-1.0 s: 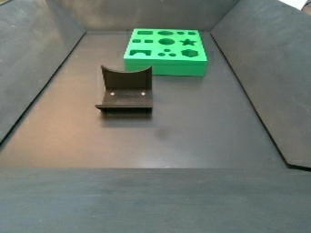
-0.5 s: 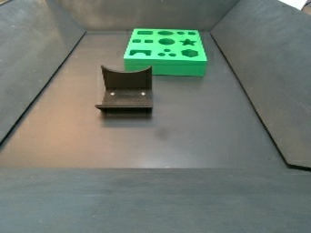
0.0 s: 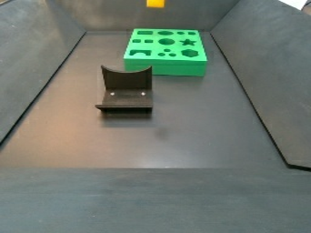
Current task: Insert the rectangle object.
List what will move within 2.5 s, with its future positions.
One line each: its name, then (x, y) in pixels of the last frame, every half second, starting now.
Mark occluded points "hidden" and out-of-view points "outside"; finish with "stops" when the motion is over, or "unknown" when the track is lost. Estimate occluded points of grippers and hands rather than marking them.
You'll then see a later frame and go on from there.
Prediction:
yellow rectangular peg: (155, 3) (147, 10) (142, 13) (142, 15) (144, 16) (146, 16)

